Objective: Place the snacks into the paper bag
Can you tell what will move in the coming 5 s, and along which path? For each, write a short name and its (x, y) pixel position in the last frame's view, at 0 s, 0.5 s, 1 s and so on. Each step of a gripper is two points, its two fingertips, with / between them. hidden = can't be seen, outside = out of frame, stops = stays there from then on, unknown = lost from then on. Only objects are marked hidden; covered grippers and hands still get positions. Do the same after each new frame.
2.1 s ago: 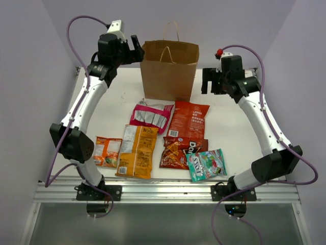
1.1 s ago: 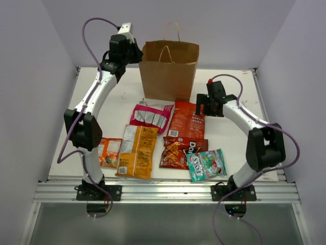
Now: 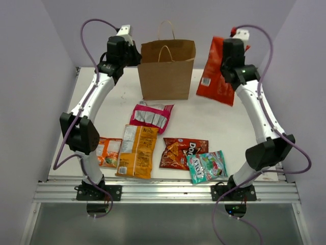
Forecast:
large red snack bag: (222, 71) (208, 18) (176, 21) (157, 42) (170, 62) (172, 61) (172, 61) (172, 61) (172, 60) hidden hidden
pink and silver snack bag: (151, 117) (151, 117) (151, 117) (151, 117) (151, 117) (151, 117) (151, 118) (151, 110) (161, 65) (159, 44) (165, 44)
robot's right gripper: (231, 64)/(231, 64) (222, 3)/(223, 3) (186, 14)/(187, 14) (158, 31)/(175, 30) (175, 67)/(193, 59) (155, 118)/(168, 109) (152, 122)/(162, 116) (157, 120)/(157, 120) (182, 62)/(182, 62) (173, 33)/(174, 33) (174, 37)/(174, 37)

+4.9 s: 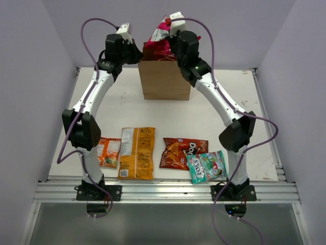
pink and silver snack bag: (166, 42) (161, 50) (161, 67) (161, 67) (161, 67) (161, 67) (161, 67) (161, 67) hidden (160, 70) hidden
dark red Doritos bag: (184, 154) (184, 154) (184, 154) (184, 154) (184, 154) (189, 128) (206, 61) (176, 35) (174, 56) (176, 61) (177, 61)
robot's right gripper: (175, 36)/(175, 36) (170, 58)/(171, 58) (169, 49)/(190, 41) (181, 133)/(195, 126) (174, 148)/(186, 142) (183, 140)/(183, 139) (201, 55)/(202, 55) (171, 28)/(172, 28) (160, 62)/(168, 59) (154, 46)/(173, 38) (129, 125)/(138, 111)

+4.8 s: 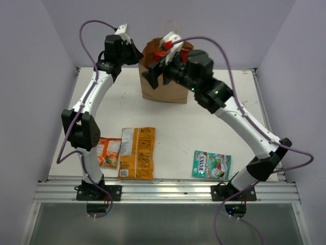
yellow Kettle chips bag: (137, 153) (137, 153) (136, 151) (140, 126) (165, 58) (174, 35) (166, 47) (158, 56) (157, 58) stops
teal Fox's candy bag: (211, 165) (211, 165) (211, 165) (211, 165) (211, 165) (211, 165) (211, 165) (211, 165) (211, 165) (211, 167) (204, 148)
robot's right gripper: (141, 76)/(155, 62) (135, 146)/(142, 132) (138, 152)/(142, 143) (153, 146)/(153, 145) (171, 49)/(172, 49) (177, 30)/(177, 30) (161, 59)/(161, 59) (155, 62)/(172, 50) (187, 143)/(205, 137) (195, 171)/(213, 172) (199, 168)/(199, 168)

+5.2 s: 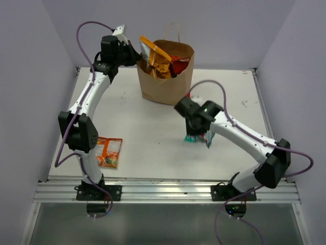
yellow Kettle chips bag: (156, 59) (155, 60) (151, 67) (151, 67) stops
teal Fox's candy bag: (200, 133) (178, 35) (161, 67) (165, 72) stops
robot's right gripper: (194, 133)/(194, 133) (169, 41)/(169, 41) (156, 73)/(156, 73) (147, 68)/(163, 62) (129, 146)/(135, 133) (123, 150)/(129, 138) (106, 150)/(114, 138) (115, 147)/(115, 147) (119, 148)/(120, 146) (119, 154)/(127, 139) (112, 147)/(117, 141)

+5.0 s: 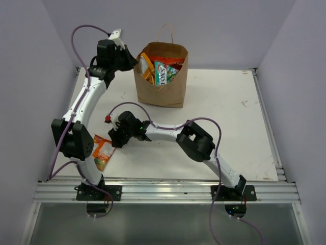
small orange candy bag: (101, 152) (102, 152) (136, 109) (171, 67) (175, 62) (168, 54) (164, 56) (161, 63) (159, 67) (159, 67) (161, 72)
robot's left gripper: (137, 62)/(137, 62) (137, 61)/(137, 61) (138, 59)/(138, 59) (139, 58)/(139, 58) (139, 58)/(139, 58) (139, 58)/(139, 58) (139, 58)/(139, 58) (139, 59)/(139, 59) (139, 60)/(139, 60) (139, 60)/(139, 60) (145, 63)/(145, 63)
robot's right gripper: (113, 146)/(116, 141) (116, 144)/(116, 144) (152, 117)/(152, 117) (183, 38)/(183, 38) (173, 41)/(173, 41) (166, 31)/(166, 31) (161, 30)/(161, 30) (155, 46)/(170, 42) (169, 53)/(189, 49) (176, 66)/(180, 65) (180, 66)/(180, 66)

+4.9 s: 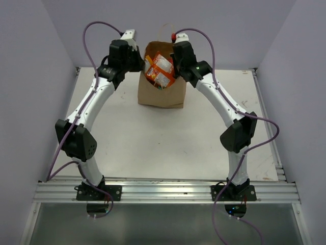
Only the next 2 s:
brown paper bag: (162, 76) (158, 88) (172, 104) (171, 109) (170, 114)
large red snack bag: hidden (159, 79) (172, 94) (172, 100) (172, 105)
yellow Kettle chips bag: (153, 70) (148, 84) (157, 104) (158, 110) (159, 115)
teal Fox's candy bag: (165, 77) (160, 94) (173, 111) (173, 119) (174, 126)
small orange candy bag: (161, 70) (155, 85) (169, 101) (171, 108) (173, 114)
robot's left gripper: (145, 62)/(145, 62) (139, 74)/(139, 74) (145, 95)/(145, 95) (146, 100)/(152, 100) (117, 69)/(141, 68)
robot's right gripper: (180, 66)/(180, 66) (177, 76)/(177, 76) (191, 91)/(191, 91) (190, 103)/(196, 102) (212, 82)/(237, 81)

